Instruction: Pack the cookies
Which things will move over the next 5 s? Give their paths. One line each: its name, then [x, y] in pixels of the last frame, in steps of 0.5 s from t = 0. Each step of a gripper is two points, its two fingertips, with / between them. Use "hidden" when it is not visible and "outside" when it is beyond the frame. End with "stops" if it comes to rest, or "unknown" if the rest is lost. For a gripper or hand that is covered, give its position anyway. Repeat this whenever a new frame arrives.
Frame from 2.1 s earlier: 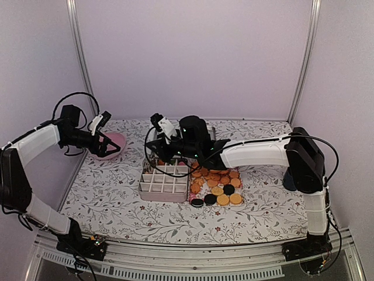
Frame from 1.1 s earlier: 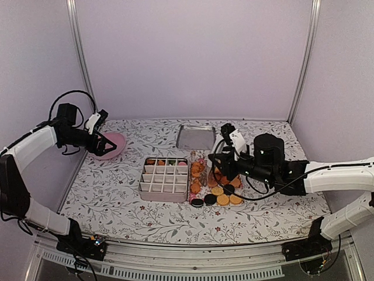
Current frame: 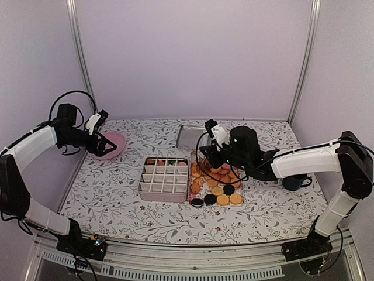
metal tongs with white handle: [201, 152] [186, 148] [171, 143] [158, 141] [159, 149] [160, 147] [164, 140] [165, 144] stops
brown ring cookie: [200, 166] [184, 164] [168, 161] [155, 161] [157, 168] stops
robot's right gripper: [201, 148]/[208, 143] [203, 145]/[208, 142] [194, 130]/[199, 127] [155, 141]/[159, 137] [155, 143]/[159, 140] [156, 144]/[161, 140] [161, 132]/[167, 127] [161, 139]/[167, 133] [161, 143]/[166, 138] [161, 140]/[165, 137] [160, 143]/[167, 138]

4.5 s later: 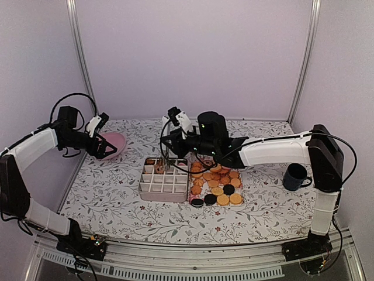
metal tongs with white handle: [165, 143] [164, 144] [163, 144] [163, 144] [163, 143] [162, 144] [161, 144] [160, 144] [158, 143] [158, 142] [186, 139]
robot's right gripper: [161, 140]/[165, 137] [160, 144]/[167, 139] [159, 140]/[163, 137] [159, 140]/[163, 138] [159, 139]/[163, 137] [159, 136]/[162, 133] [155, 129]/[158, 127] [155, 137]/[159, 135] [152, 136]/[156, 134] [152, 136]/[159, 132] [180, 136]/[187, 132]

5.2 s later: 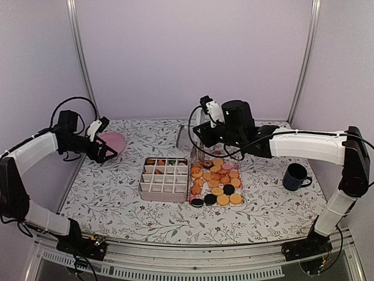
metal tongs with white handle: [199, 137] [198, 139] [198, 146] [198, 147] [199, 145] [195, 137] [179, 139] [172, 145] [170, 146] stops
orange swirl cookie: [196, 166] [196, 166] [196, 167] [196, 167] [196, 167] [190, 160] [175, 163] [171, 168] stops
robot's right gripper: [193, 130]/[200, 127] [195, 130]/[202, 128] [195, 140]/[202, 137] [195, 140]/[202, 138] [195, 140]/[201, 137] [199, 128]/[205, 126] [171, 131]/[176, 128] [169, 138]/[175, 134] [165, 143]/[170, 138] stops

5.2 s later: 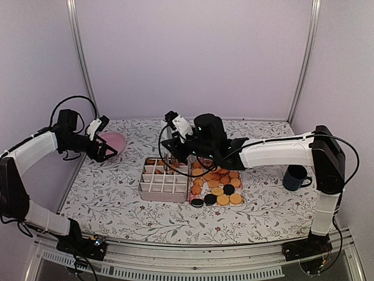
metal tongs with white handle: [168, 146] [169, 131] [175, 139] [175, 143] [173, 144] [171, 145] [168, 147] [164, 148] [162, 150] stops
robot's right gripper: [162, 144]/[168, 138] [165, 127]/[172, 122] [171, 135]/[178, 131] [170, 139]/[176, 136] [169, 139]/[175, 136] [166, 140]/[171, 138] [164, 140]/[170, 135] [157, 145]/[163, 138] [155, 148]/[161, 142] [155, 150]/[161, 143] [158, 151]/[163, 145]

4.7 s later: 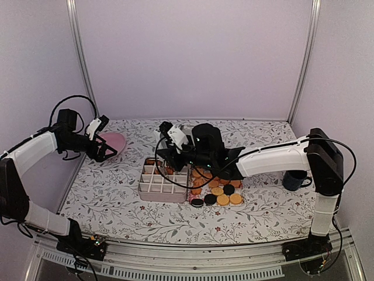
metal tongs with white handle: [164, 152] [165, 151] [167, 149] [169, 147] [170, 146] [170, 146] [169, 146] [165, 147] [161, 151] [160, 153] [168, 146]
robot's right gripper: [157, 153]/[162, 146] [160, 148]/[166, 143] [164, 144]/[167, 140] [164, 143]/[170, 137] [165, 142]/[171, 137] [165, 143]/[170, 139] [165, 141]/[169, 138] [160, 144]/[164, 140] [152, 149]/[156, 145] [155, 149]/[158, 145] [161, 142]/[166, 137]

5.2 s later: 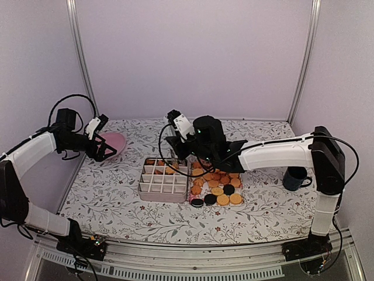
metal tongs with white handle: [171, 142] [173, 143] [168, 143] [162, 146] [163, 145] [164, 143] [166, 141] [167, 139] [168, 140] stops
robot's right gripper: [166, 140]/[172, 135] [167, 140]/[173, 136] [162, 140]/[168, 135] [155, 144]/[161, 138] [155, 146]/[159, 142] [160, 138]/[164, 135] [162, 135]/[166, 132] [164, 134]/[168, 132] [163, 133]/[168, 131] [169, 139]/[173, 137] [163, 136]/[170, 133]

